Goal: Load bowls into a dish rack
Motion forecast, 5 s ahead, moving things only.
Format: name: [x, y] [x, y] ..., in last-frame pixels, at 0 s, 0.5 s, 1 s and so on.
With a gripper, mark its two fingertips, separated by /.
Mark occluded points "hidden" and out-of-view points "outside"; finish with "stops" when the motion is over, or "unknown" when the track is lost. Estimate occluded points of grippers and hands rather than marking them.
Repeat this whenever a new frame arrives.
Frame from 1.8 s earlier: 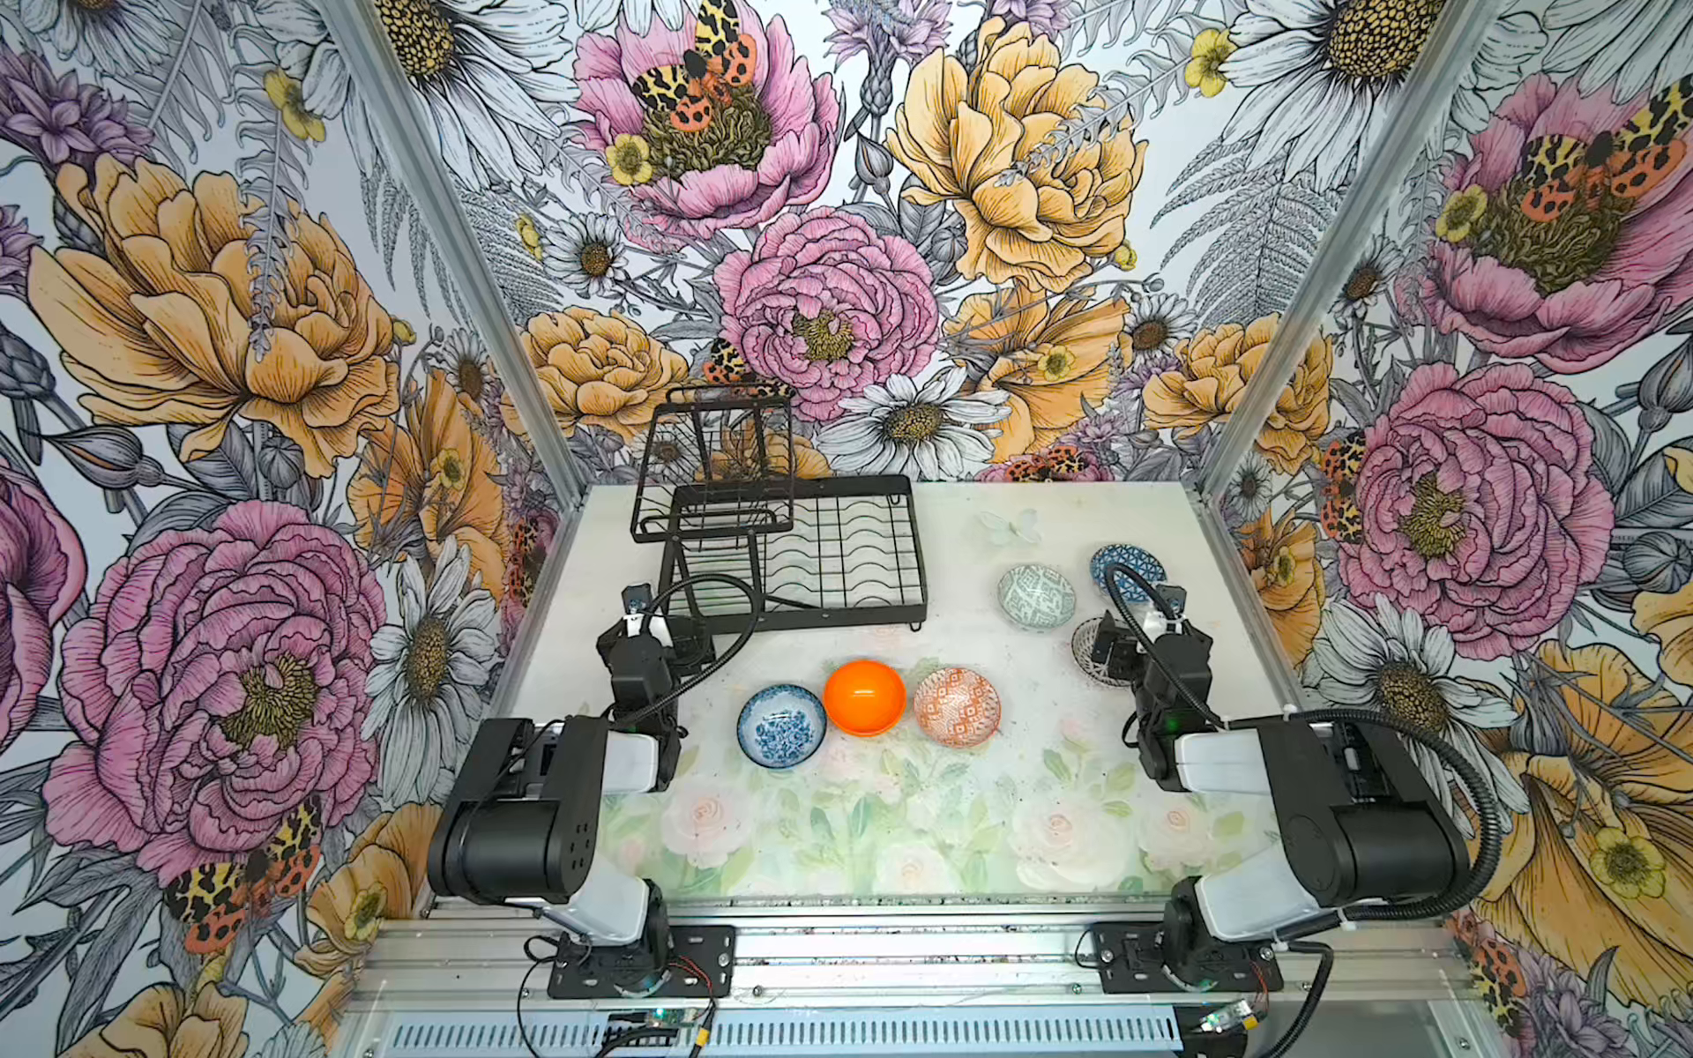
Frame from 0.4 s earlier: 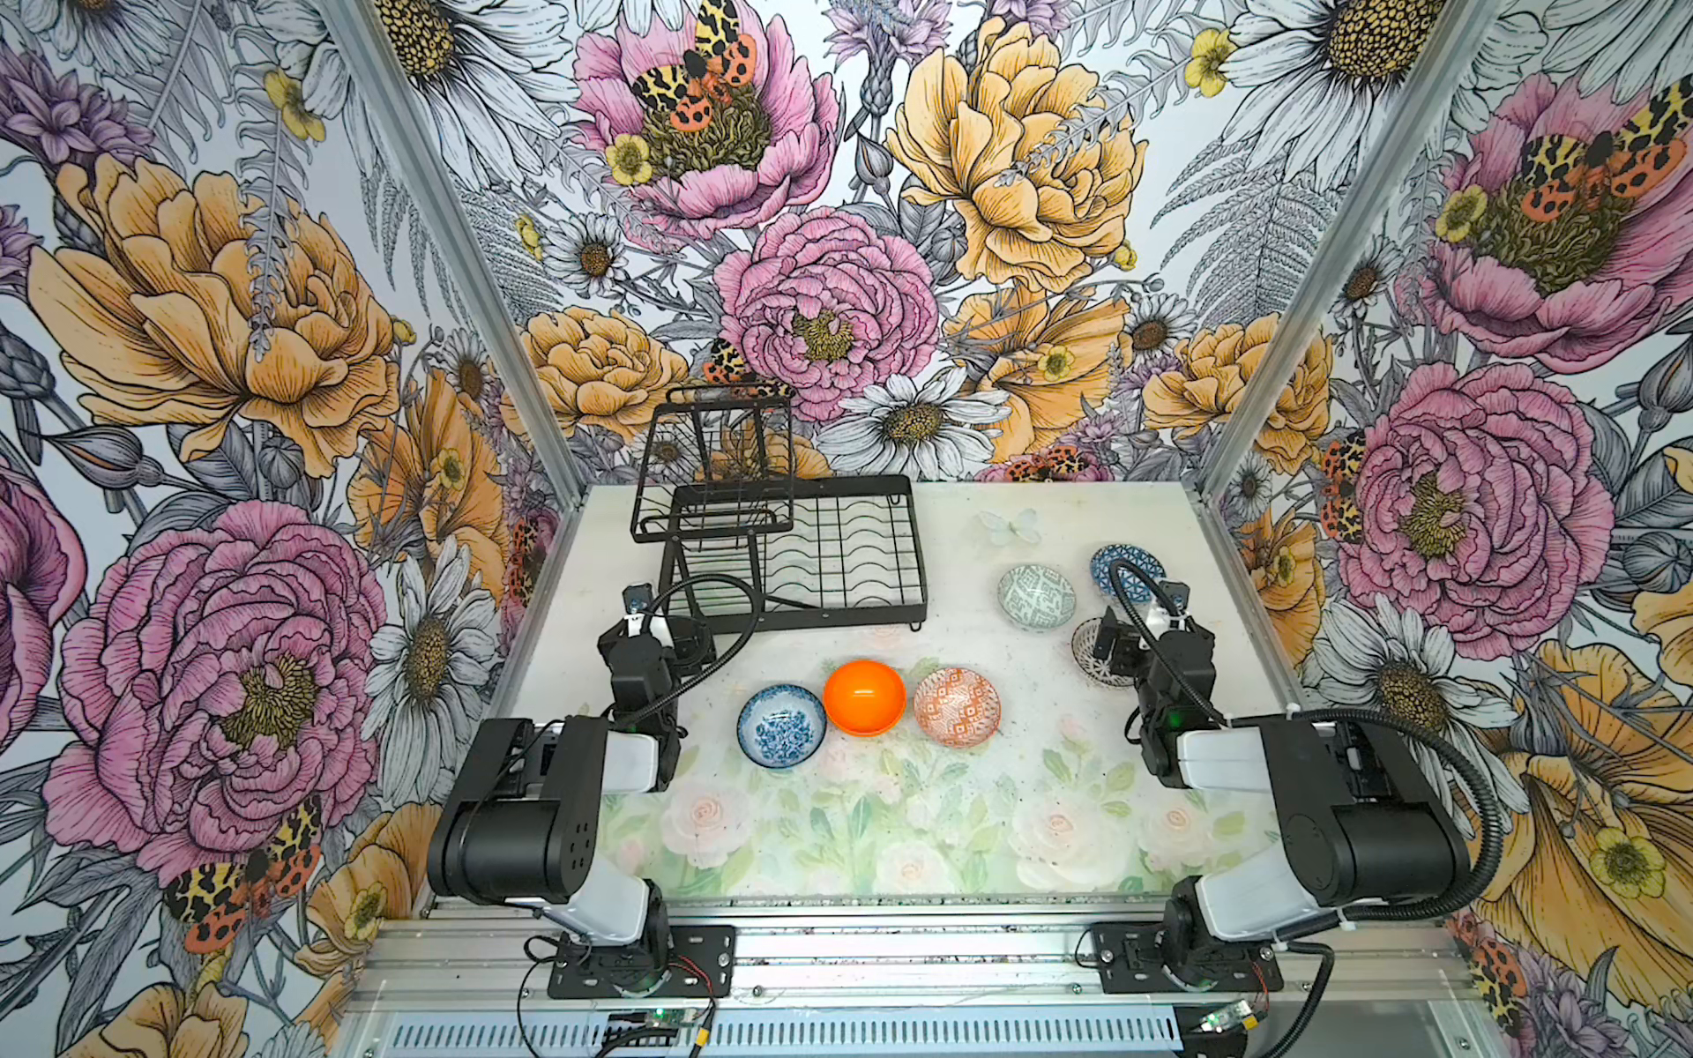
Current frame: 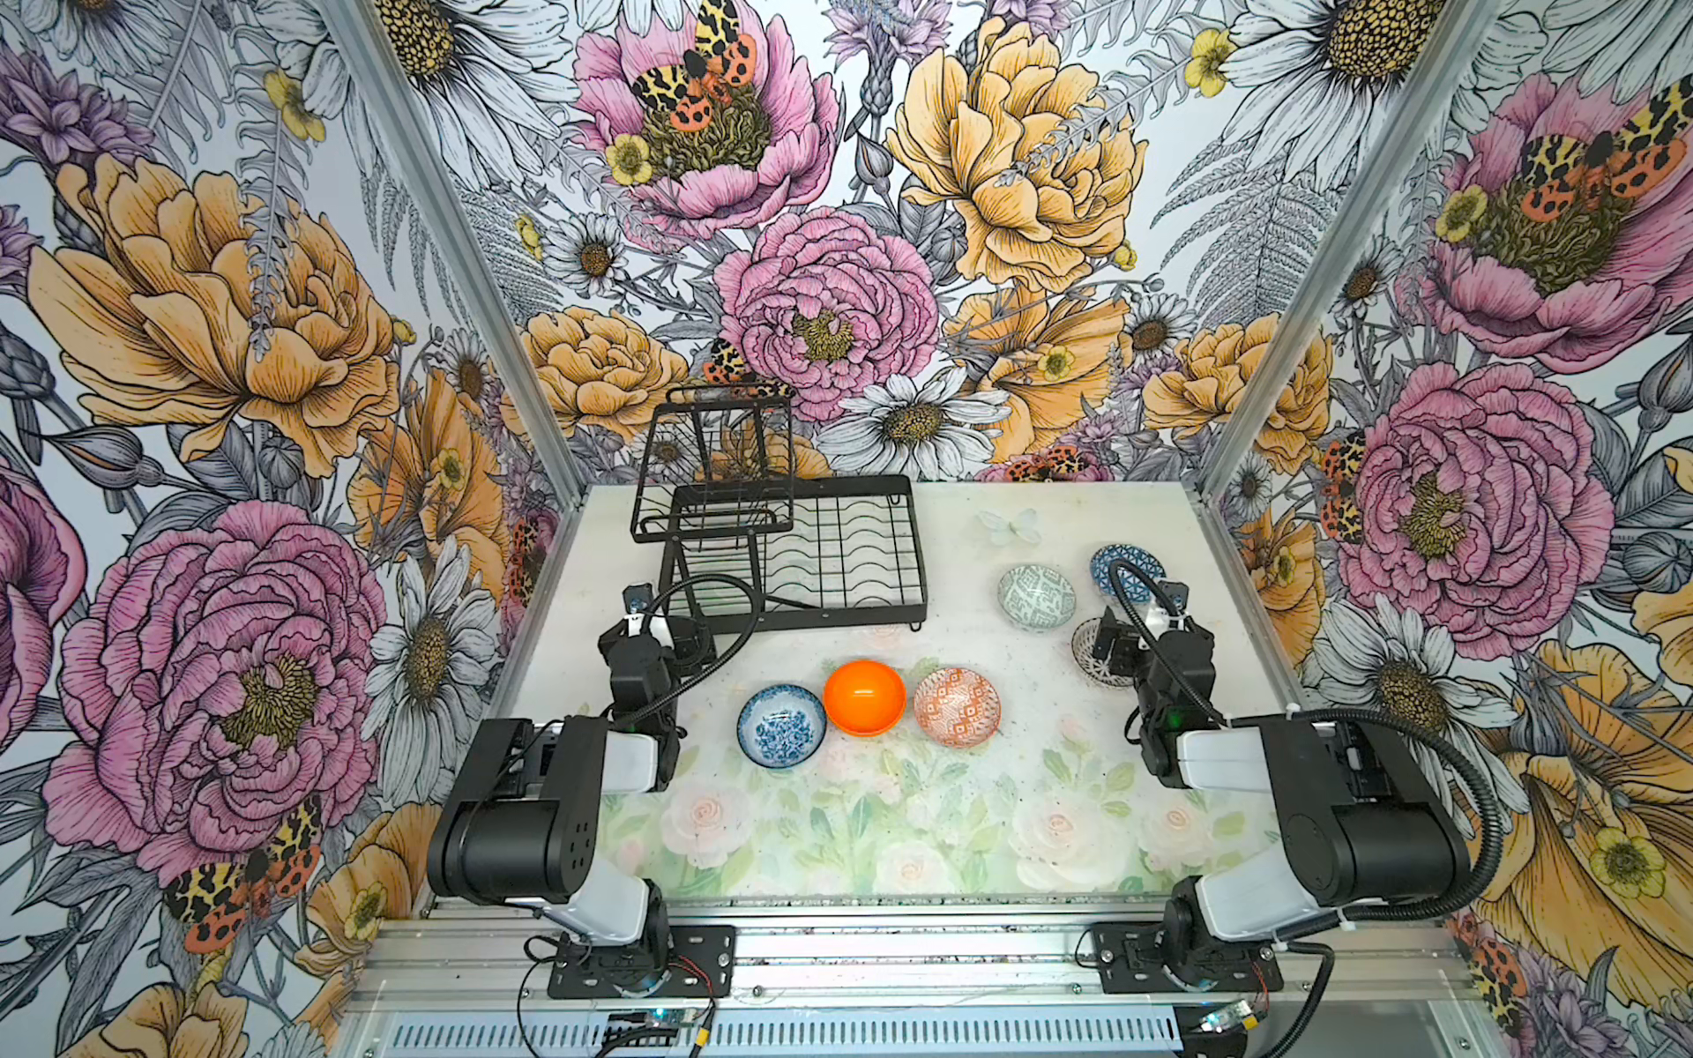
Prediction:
left gripper: [645, 619]/[696, 619] [640, 555]/[690, 555] [632, 606]/[682, 600] [690, 603]/[751, 604] [747, 600]/[820, 607] [804, 598]/[889, 611] [903, 570]/[980, 607] [924, 627]/[978, 665] [923, 667]/[962, 692] [922, 690]/[949, 702] [929, 689]/[946, 697]

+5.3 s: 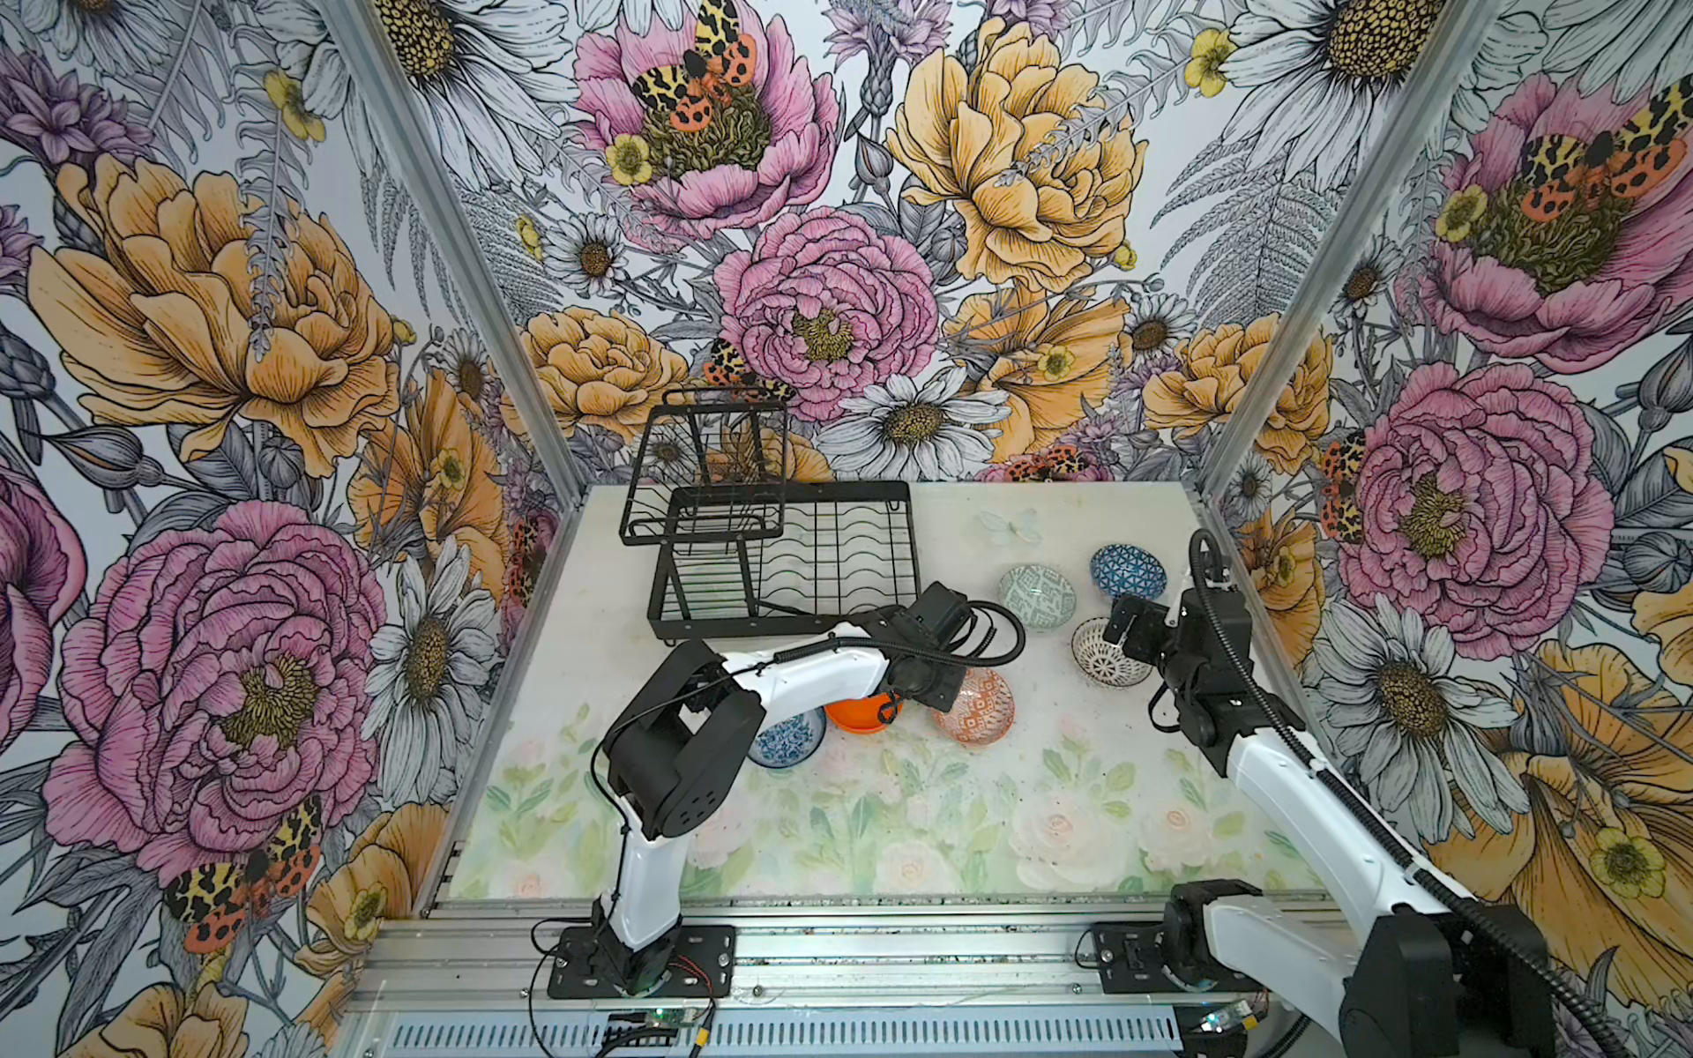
red patterned bowl: [971, 704] [976, 635] [942, 561] [928, 524] [924, 517] [919, 520] [913, 529] stops
left gripper: [934, 688]/[944, 693] [936, 624]/[947, 630] [906, 560]/[917, 565] [897, 540]/[910, 542] [895, 537]/[908, 540] [892, 541]/[905, 544] [886, 553]/[899, 555] [886, 558]/[899, 561] [889, 561]/[902, 563] [889, 561]/[902, 563] [870, 563]/[923, 566]
right gripper: [1111, 611]/[1156, 611] [1100, 592]/[1140, 598] [1051, 512]/[1062, 556] [981, 450]/[1000, 497] [953, 456]/[976, 502] [924, 472]/[948, 515] [897, 492]/[926, 532] [889, 497]/[918, 534] [889, 500]/[915, 534] [886, 500]/[910, 529] [889, 505]/[902, 518]

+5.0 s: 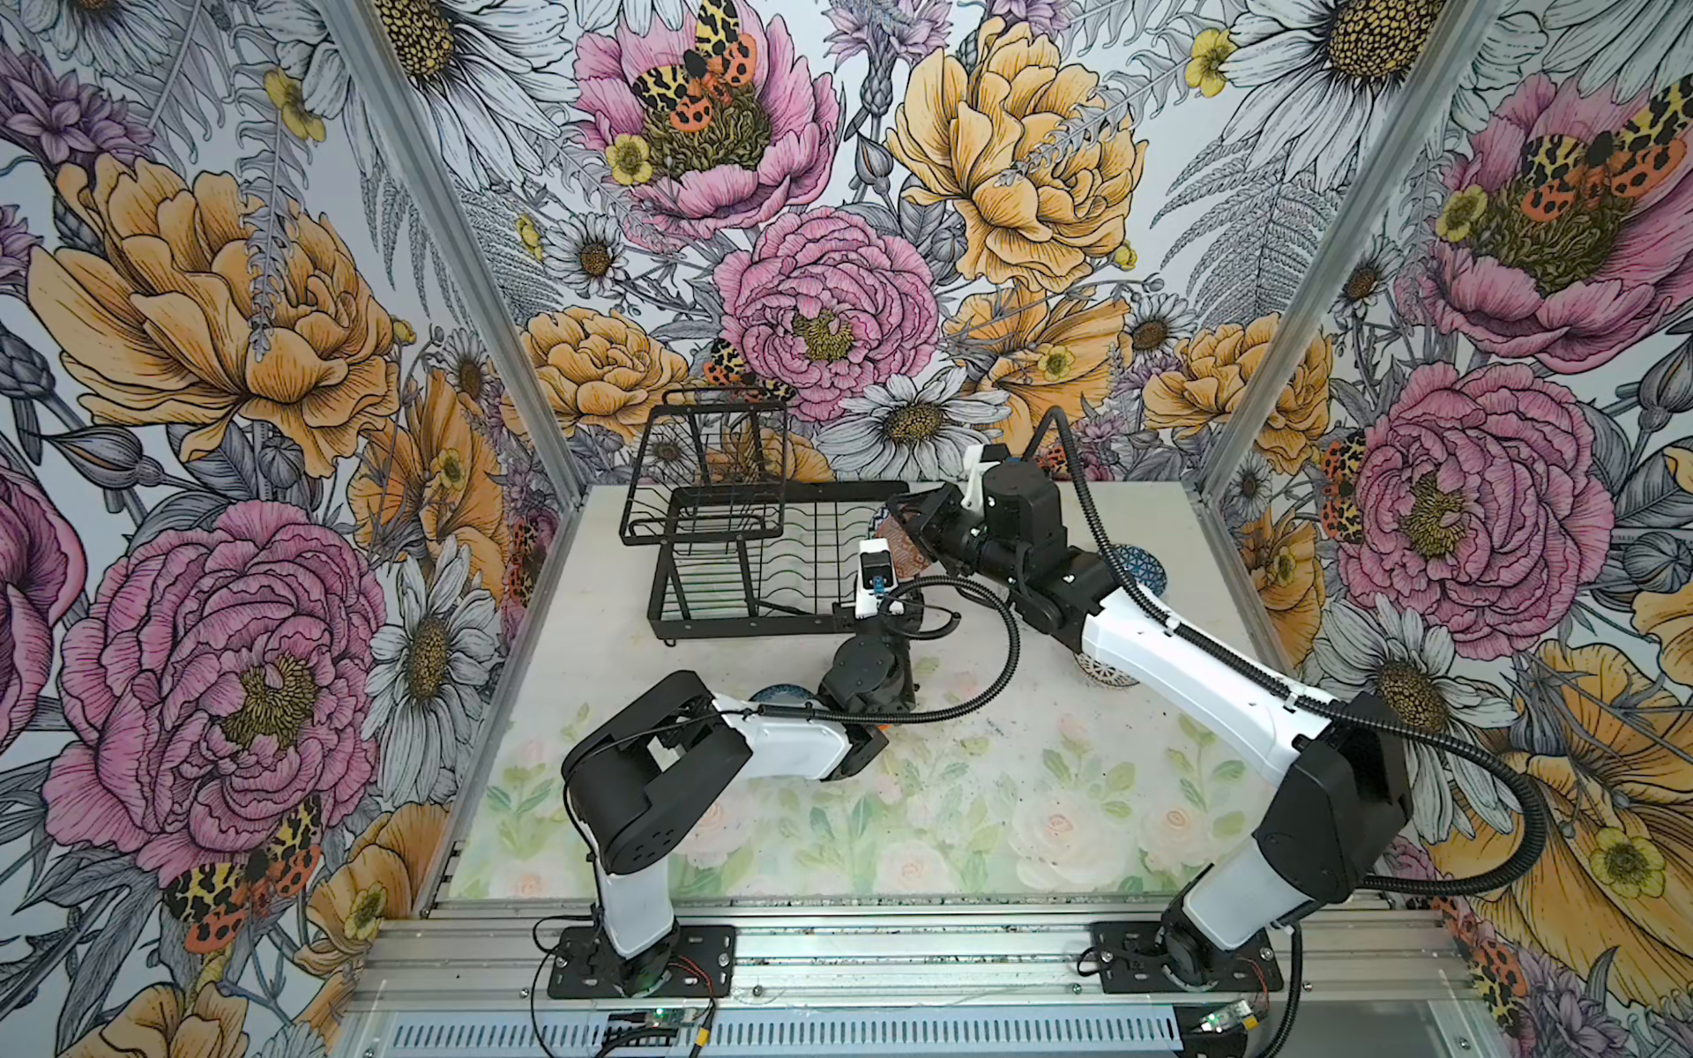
red patterned bowl: [910, 537] [910, 537] [925, 522] [932, 515] [930, 512] [906, 516] [874, 510] [838, 495] [808, 491] [793, 497] [784, 501]
left gripper: [870, 563]/[923, 566] [865, 563]/[926, 566] [854, 582]/[916, 571] [825, 573]/[894, 561] [792, 540]/[860, 530] [756, 544]/[814, 536] [738, 546]/[780, 539] [725, 536]/[761, 531] [718, 530]/[756, 524] stops
right gripper: [889, 505]/[902, 518] [889, 505]/[902, 516] [912, 501]/[922, 512] [919, 496]/[930, 507] [920, 494]/[931, 505] [898, 502]/[909, 513] [866, 499]/[877, 510] [830, 484]/[841, 495] [803, 478]/[813, 489] [790, 483]/[801, 494] [781, 488]/[792, 498]

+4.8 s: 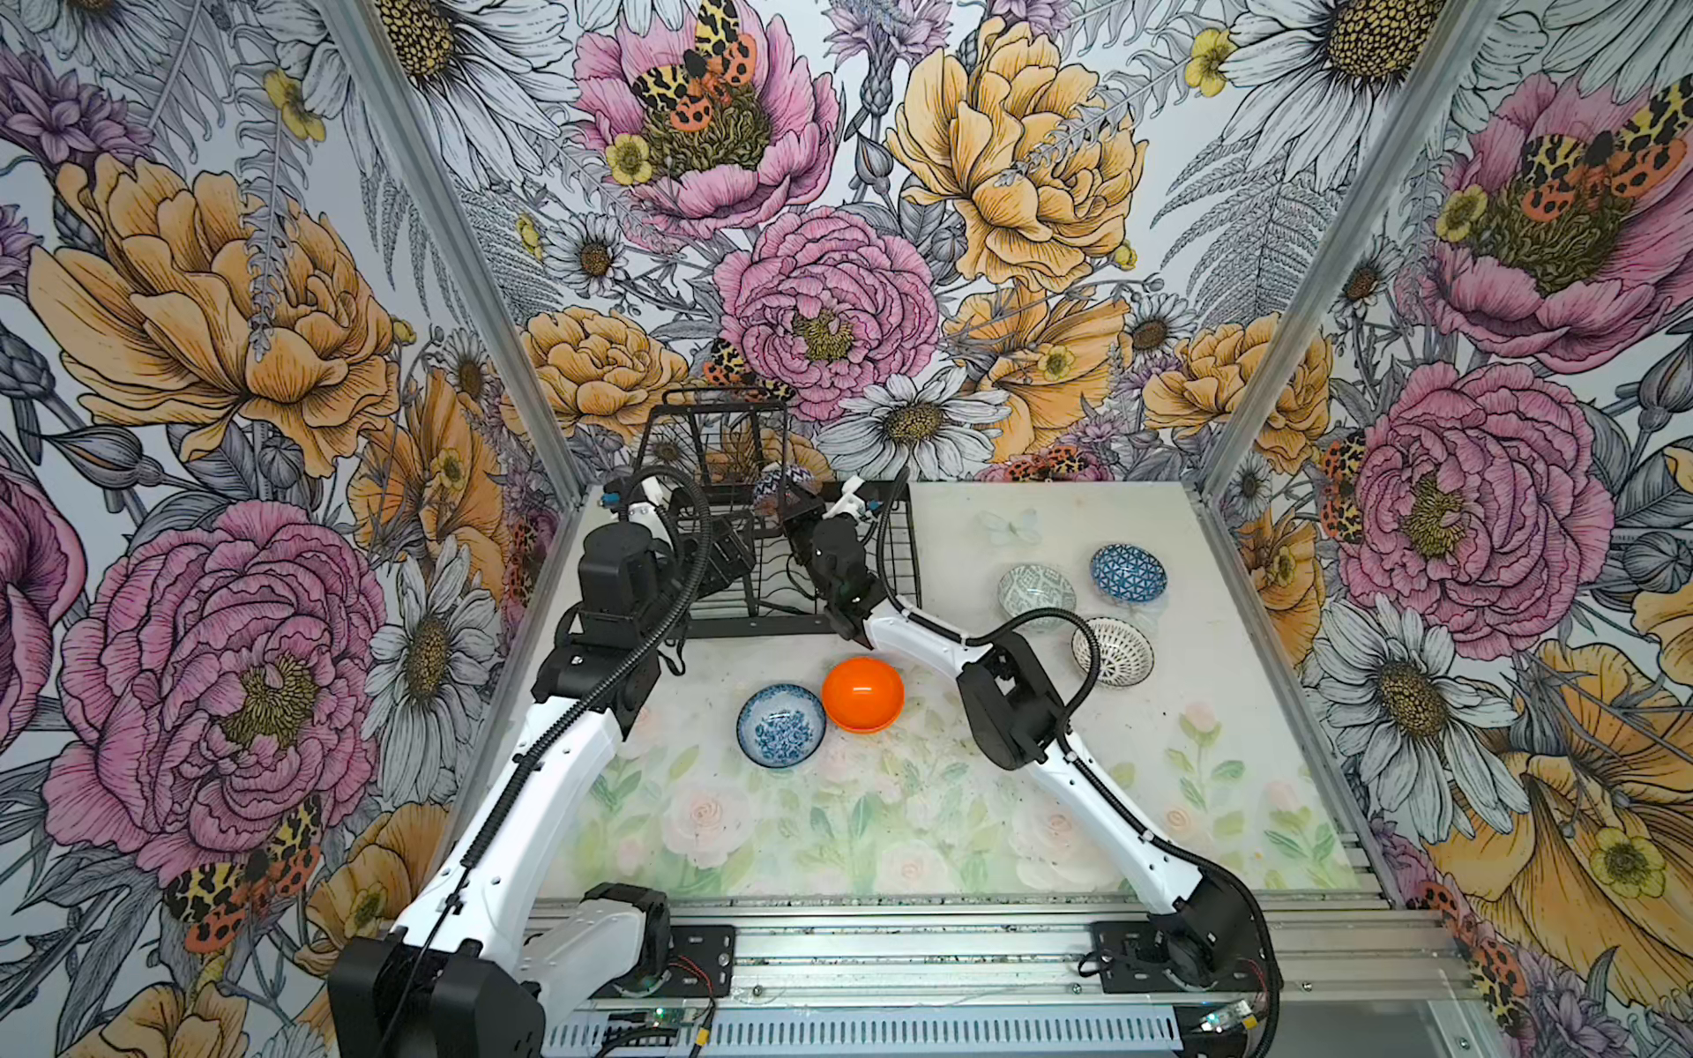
left gripper: [714, 524]/[751, 521] [714, 524]/[751, 521] [714, 524]/[751, 521] [675, 506]/[708, 508] [629, 486]/[659, 492] [622, 472]/[651, 481] [642, 463]/[670, 473] [664, 460]/[691, 471] [667, 462]/[696, 473] [669, 466]/[698, 476] [666, 475]/[698, 488]

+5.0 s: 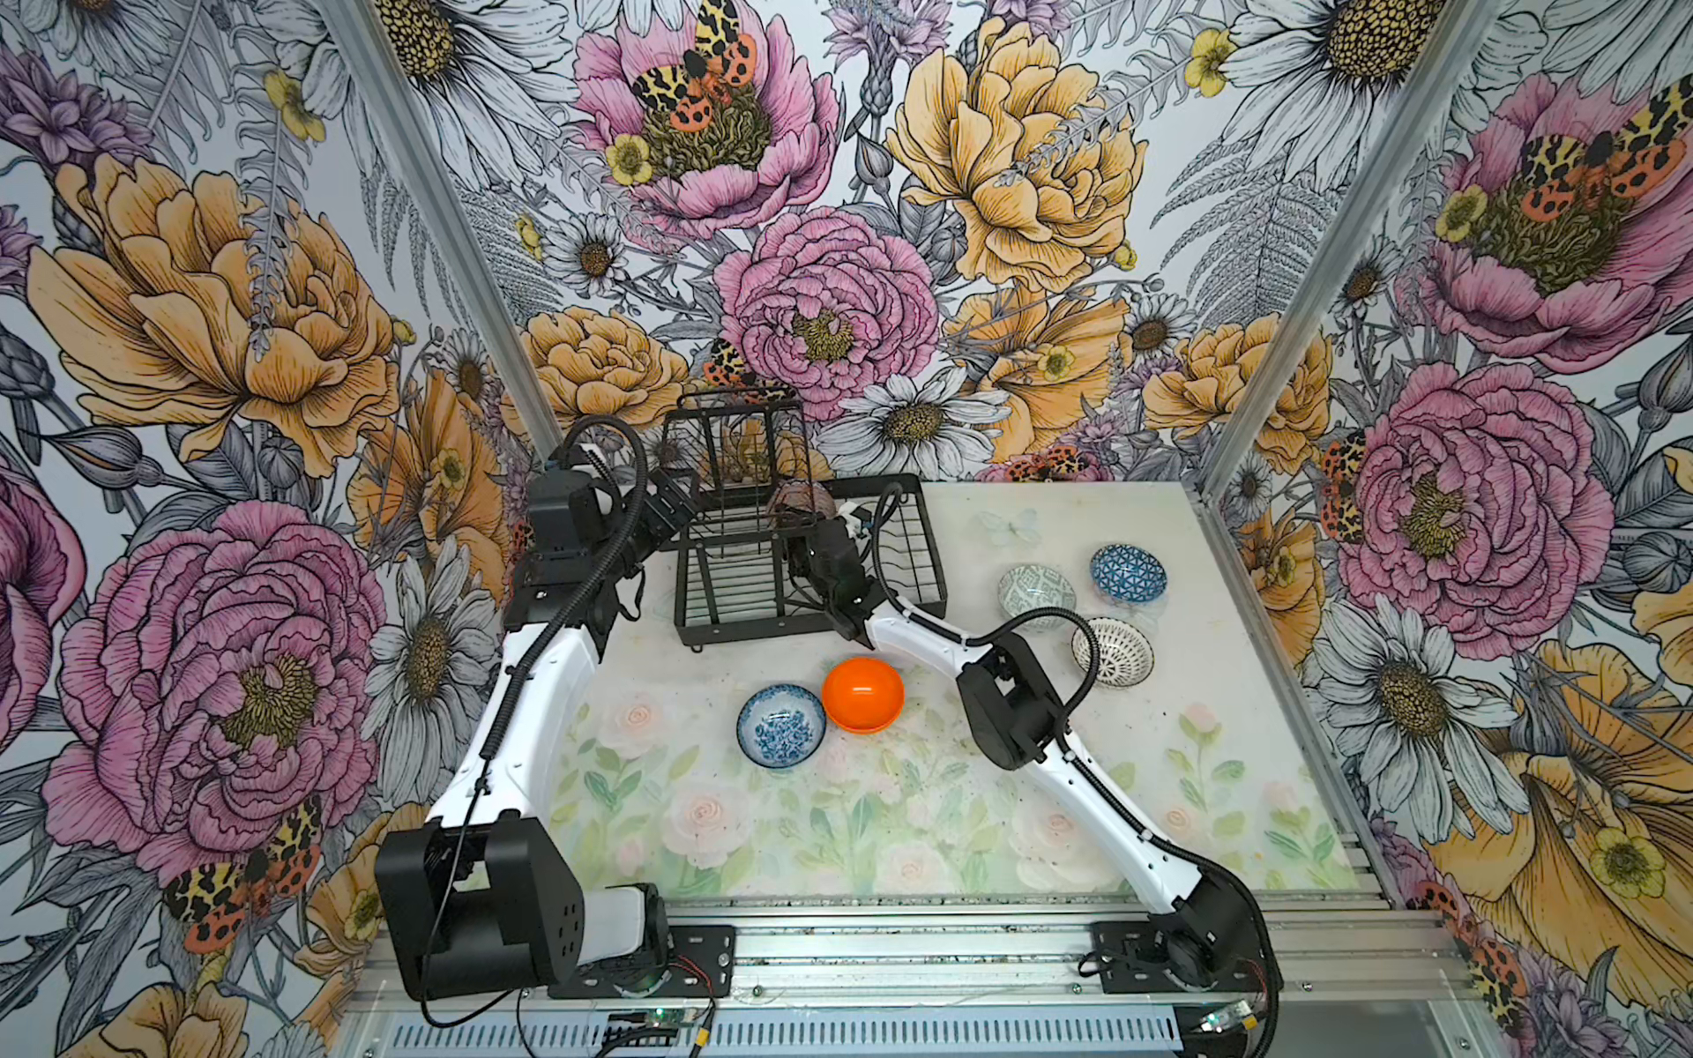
left gripper: [667, 473]/[698, 487] [656, 492]/[690, 513] [700, 540]/[737, 557] [755, 586]/[790, 596] [784, 629]/[818, 639] [778, 680]/[808, 697] [760, 705]/[789, 722] [754, 717]/[784, 733] [752, 724]/[781, 738] [749, 728]/[779, 738] [751, 738]/[768, 738]
right gripper: [778, 510]/[809, 510] [807, 513]/[836, 503] [853, 520]/[882, 511] [903, 534]/[932, 528] [942, 581]/[967, 585] [962, 633]/[990, 636] [957, 639]/[990, 641] [936, 648]/[974, 649] stops

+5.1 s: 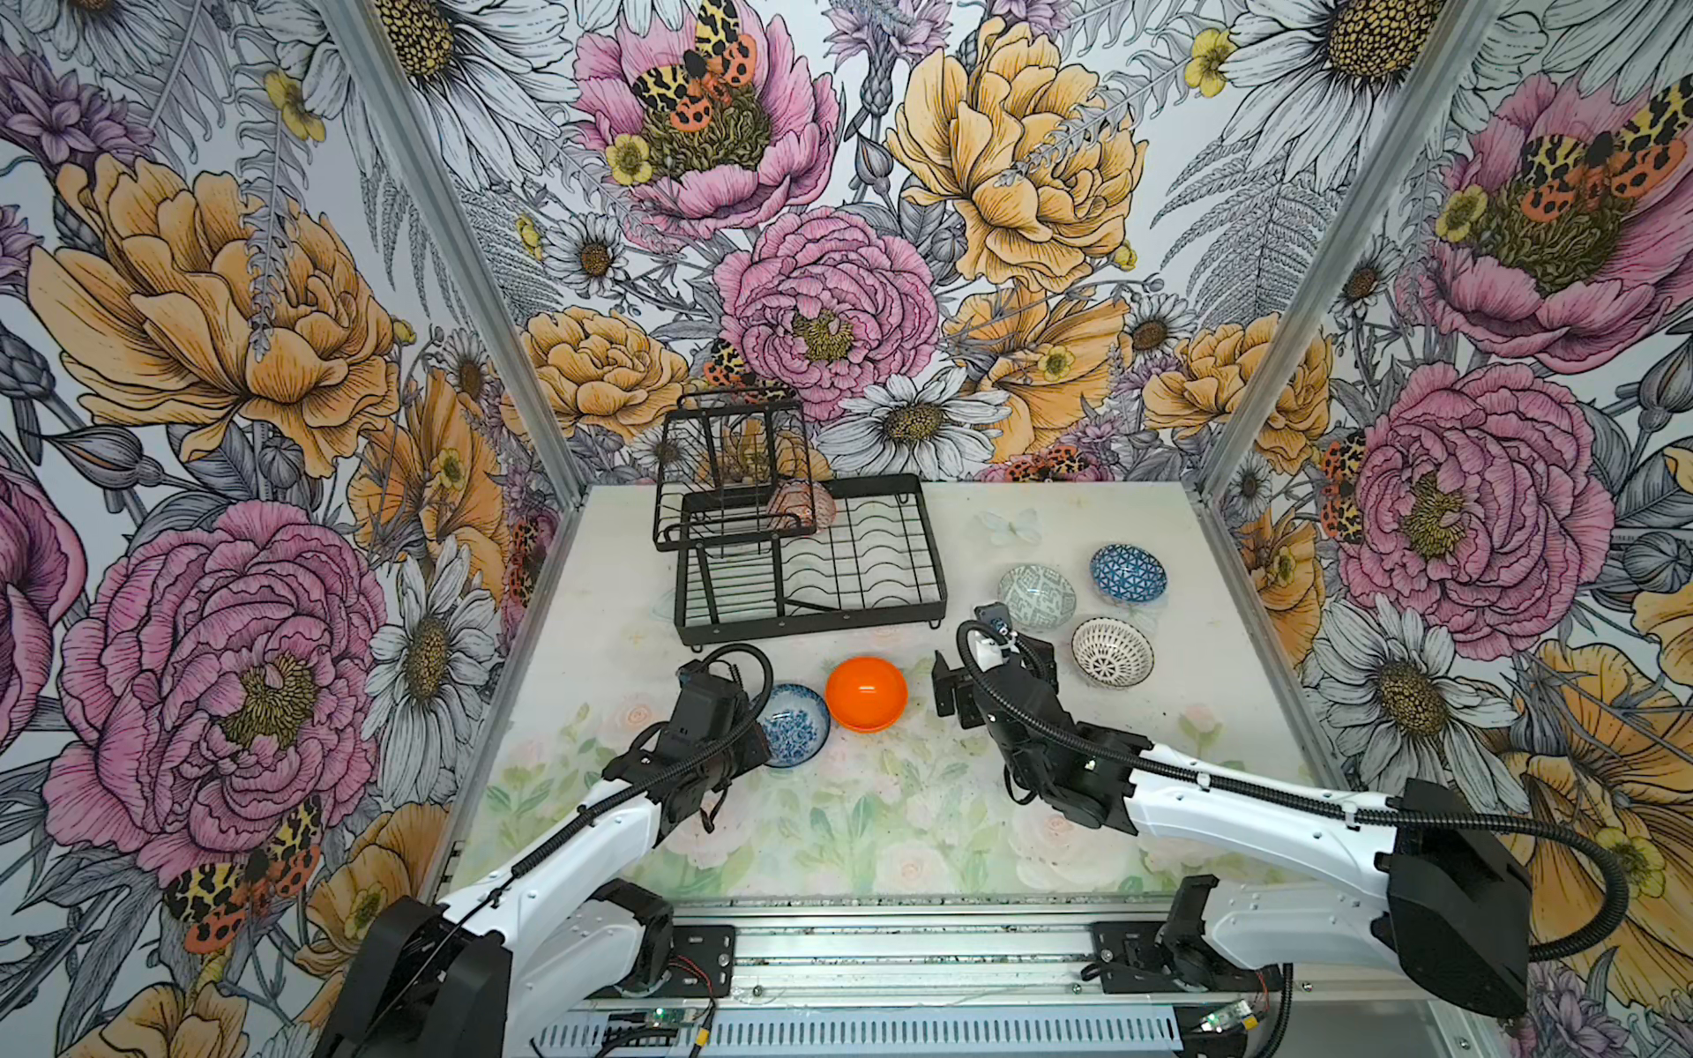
blue and white floral bowl: [788, 725] [787, 713] [808, 654] [871, 577] [900, 556] [909, 553] [908, 553] [906, 548] [903, 521] stops
left gripper: [751, 741]/[765, 738] [750, 732]/[763, 730] [769, 678]/[782, 677] [834, 603]/[845, 601] [863, 583]/[873, 582] [872, 577]/[885, 581] [871, 573]/[890, 585] [865, 566]/[902, 596] [859, 554]/[905, 597] [818, 536]/[869, 543] [788, 529]/[844, 518]
right gripper: [934, 659]/[973, 659] [929, 640]/[965, 648] [920, 574]/[937, 622] [897, 523]/[914, 576] [893, 513]/[915, 560] [892, 512]/[914, 551] [886, 509]/[906, 541] [880, 508]/[895, 527] [889, 490]/[900, 500] stops

